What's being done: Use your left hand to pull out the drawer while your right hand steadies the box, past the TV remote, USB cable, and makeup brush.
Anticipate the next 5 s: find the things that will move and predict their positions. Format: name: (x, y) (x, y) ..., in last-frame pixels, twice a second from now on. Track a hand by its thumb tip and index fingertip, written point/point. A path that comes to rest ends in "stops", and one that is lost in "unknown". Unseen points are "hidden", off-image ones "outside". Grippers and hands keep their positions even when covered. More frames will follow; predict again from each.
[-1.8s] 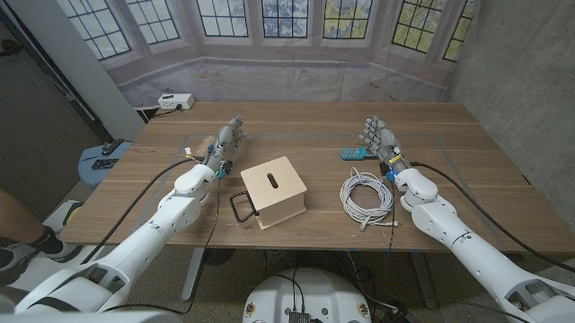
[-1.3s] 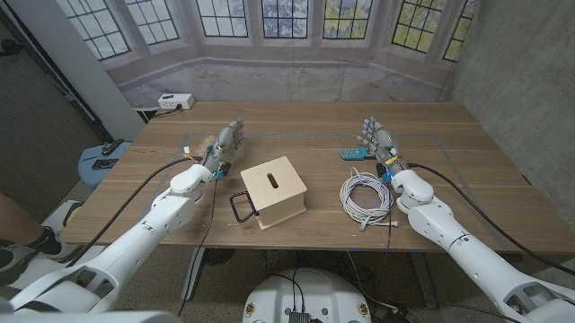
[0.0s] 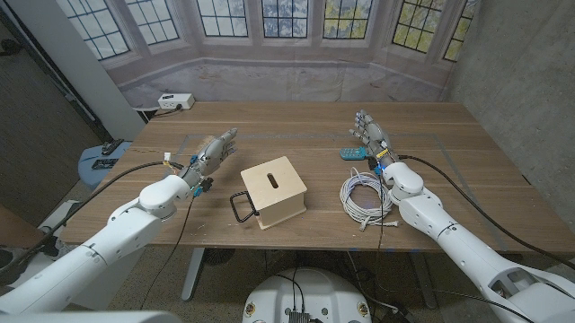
left robot hand: (236, 149)/(236, 129) (235, 151)/(237, 131) (236, 153)/(242, 135) (239, 157)/(242, 140) (241, 162)/(243, 145) (243, 169)/(247, 153) (245, 179)/(252, 162) (242, 184)/(249, 167) (234, 186)/(242, 171) (228, 192)/(237, 182) (227, 194)/(236, 189)
right robot hand: (349, 131)/(362, 110) (349, 127)/(360, 107) (349, 125)/(360, 104) (351, 125)/(362, 104) (353, 125)/(363, 105) (355, 125)/(366, 105) (357, 125)/(368, 105) (359, 125)/(369, 105) stops

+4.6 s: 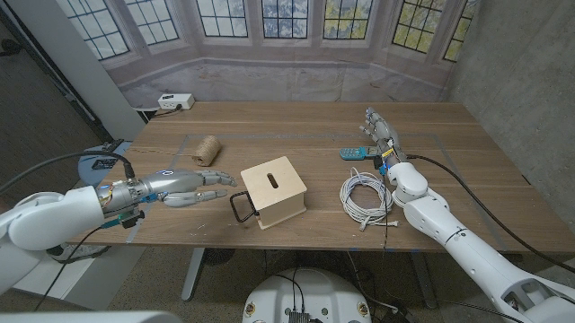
left robot hand: (227, 193)/(236, 185) (227, 194)/(236, 190) (226, 193)/(233, 192) (226, 192)/(232, 193) (231, 193)/(235, 196) (233, 194)/(238, 198) (236, 196)/(240, 201) (238, 199)/(242, 205) (241, 205)/(243, 211) (243, 207)/(245, 212) (244, 209)/(246, 213)
right robot hand: (360, 127)/(369, 109) (362, 127)/(369, 109) (358, 119)/(362, 101) (352, 114)/(354, 95) (344, 116)/(344, 98) (341, 118)/(341, 100) (339, 119)/(337, 101) (336, 120)/(333, 102) (330, 119)/(327, 103) (319, 115)/(320, 105) (310, 116)/(314, 109)

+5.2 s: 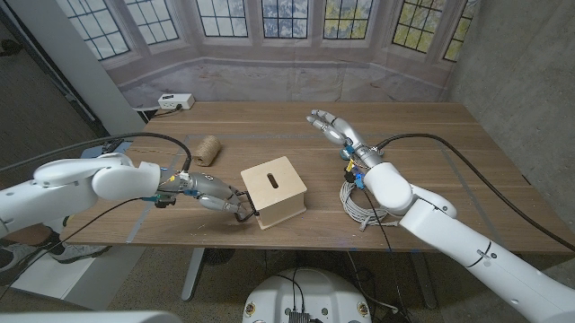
right robot hand: (307, 118)/(312, 111) (299, 126)/(304, 118) (287, 140)/(291, 130) (276, 155)/(283, 142) (270, 163)/(279, 149) (269, 172)/(280, 156) (268, 179)/(278, 163) (265, 182)/(275, 166) stops

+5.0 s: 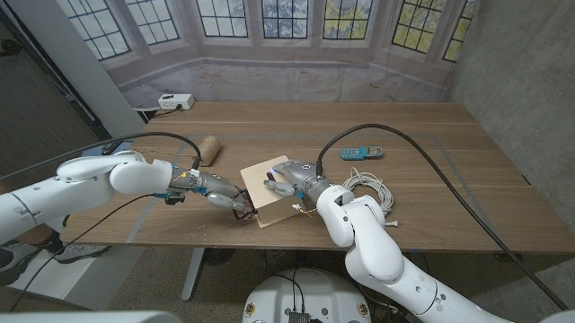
wooden box with slotted top: (274, 191) (277, 189) (282, 185) (285, 182) (287, 178) (290, 175) (292, 172) (294, 171) (295, 168) stops
red-fronted wooden drawer with black handle: (269, 195) (269, 193) (270, 193) (269, 191) (268, 190) (266, 189) (265, 188) (263, 188) (259, 189) stops
left robot hand: (250, 209)/(248, 212) (249, 210)/(248, 212) (248, 210)/(248, 212) (247, 209)/(248, 211) (246, 208)/(248, 211) (246, 208)/(248, 210) (246, 208)/(248, 210) (244, 210)/(247, 212) (241, 213)/(246, 217) (238, 214)/(243, 219) (235, 214)/(241, 220)
right robot hand: (264, 182)/(273, 167) (267, 178)/(276, 165) (271, 174)/(280, 161) (274, 170)/(283, 158) (277, 166)/(286, 155) (280, 162)/(289, 152) (282, 159)/(291, 149) (284, 157)/(293, 147) (285, 156)/(294, 146) stops

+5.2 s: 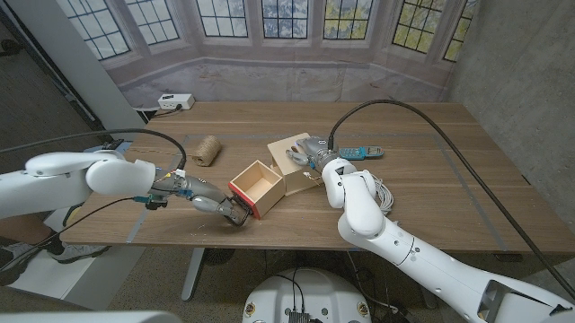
left robot hand: (234, 214)/(240, 221) (231, 213)/(238, 221) (231, 211)/(238, 220) (233, 208)/(241, 215) (235, 205)/(244, 213) (235, 205)/(244, 213) (234, 202)/(245, 211) (233, 196)/(245, 206) (234, 190)/(246, 200) (234, 187)/(248, 196) (234, 183)/(249, 193)
right robot hand: (287, 152)/(296, 142) (286, 151)/(296, 141) (286, 150)/(296, 140) (286, 149)/(296, 140) (285, 148)/(295, 139) (284, 147)/(294, 139) (281, 143)/(293, 135) (281, 139)/(292, 131) (283, 136)/(294, 127) stops

